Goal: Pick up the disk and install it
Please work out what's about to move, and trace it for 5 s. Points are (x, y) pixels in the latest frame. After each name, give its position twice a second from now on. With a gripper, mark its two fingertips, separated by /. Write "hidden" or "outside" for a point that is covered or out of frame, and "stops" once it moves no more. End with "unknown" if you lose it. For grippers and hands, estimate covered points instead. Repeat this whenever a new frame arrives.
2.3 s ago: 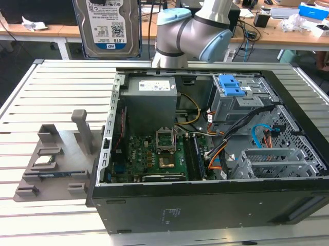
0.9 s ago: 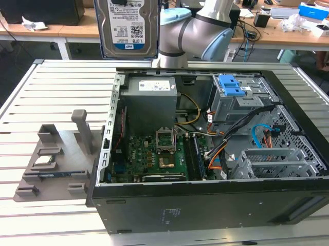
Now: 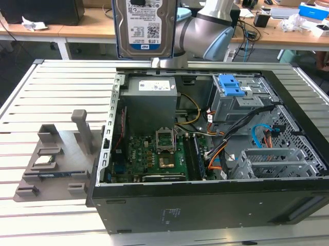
hard disk in blue caddy: (146, 18) (152, 18) (154, 18) (155, 20) (156, 22) (156, 25) (156, 29) (156, 32) (156, 35) (156, 37) (156, 39)
black two-finger gripper: (138, 5)/(138, 1) (144, 5)/(145, 1) (147, 5)/(148, 1) (148, 7)/(149, 3) (148, 9)/(149, 4) (148, 13)/(149, 8) (148, 17)/(149, 11) (148, 20)/(149, 14) (149, 24)/(149, 18) (149, 26)/(149, 20) (149, 28)/(149, 21)

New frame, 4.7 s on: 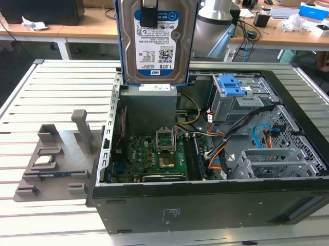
hard disk in blue caddy: (156, 38) (157, 40) (157, 41) (157, 43) (157, 45) (157, 48) (158, 51) (160, 56) (162, 61) (164, 66) (167, 70)
black two-finger gripper: (149, 27)/(149, 20) (149, 29)/(149, 22) (149, 30)/(149, 24) (149, 32)/(149, 26) (149, 35)/(149, 28) (149, 38)/(149, 31) (149, 42)/(150, 35) (151, 49)/(152, 41) (154, 55)/(154, 47) (156, 62)/(156, 54) (158, 67)/(158, 58)

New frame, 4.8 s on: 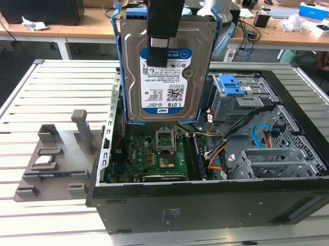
hard disk in blue caddy: (166, 69) (170, 71) (174, 73) (178, 74) (182, 76) (185, 78) (189, 79) (191, 80) (194, 84) (200, 86) (207, 88)
black two-finger gripper: (157, 66)/(157, 57) (161, 68)/(161, 60) (165, 71)/(165, 62) (169, 73)/(169, 64) (173, 75)/(173, 66) (177, 77)/(176, 67) (180, 78)/(179, 69) (183, 80)/(182, 70) (185, 83)/(184, 74) (192, 86)/(191, 76) (200, 87)/(199, 78)

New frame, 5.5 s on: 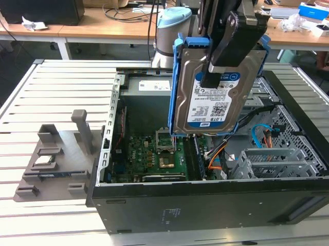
hard disk in blue caddy: (215, 88) (225, 89) (231, 89) (237, 90) (244, 91) (248, 92) (252, 94) (257, 95) (264, 98) (271, 100) (278, 102)
black two-finger gripper: (209, 87)/(208, 78) (219, 88)/(217, 78) (226, 88)/(224, 79) (233, 89)/(230, 80) (240, 90)/(237, 81) (245, 92)/(241, 83) (249, 94)/(246, 84) (254, 95)/(250, 86) (263, 98)/(259, 88) (271, 100)/(267, 91) (280, 102)/(276, 93)

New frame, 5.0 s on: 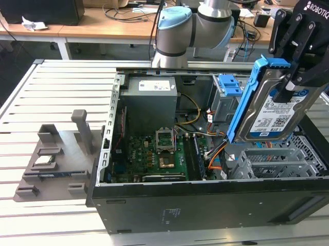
hard disk in blue caddy: (278, 102) (280, 106) (282, 109) (288, 111) (294, 113) (301, 115) (303, 116) (303, 116) (302, 117) (300, 118) (298, 120)
black two-finger gripper: (280, 102)/(276, 93) (282, 106)/(278, 97) (284, 110)/(280, 101) (291, 112)/(287, 103) (298, 114)/(294, 105) (305, 116)/(300, 107) (308, 117)/(303, 108) (308, 117)/(303, 108) (307, 118)/(302, 109) (305, 119)/(300, 110) (302, 121)/(297, 112)

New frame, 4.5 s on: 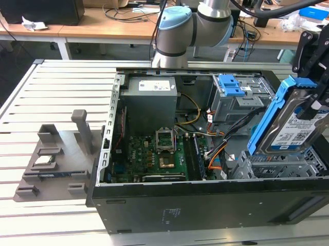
hard disk in blue caddy: (300, 118) (298, 120) (297, 122) (296, 125) (295, 127) (294, 128) (292, 130) (290, 133) (288, 137) (282, 146) (275, 155)
black two-finger gripper: (305, 119)/(300, 110) (302, 121)/(297, 112) (301, 124)/(296, 115) (300, 126)/(295, 117) (299, 129)/(294, 119) (297, 130)/(293, 121) (296, 132)/(291, 123) (294, 135)/(289, 126) (292, 137)/(287, 128) (290, 137)/(284, 128) (288, 136)/(282, 128)

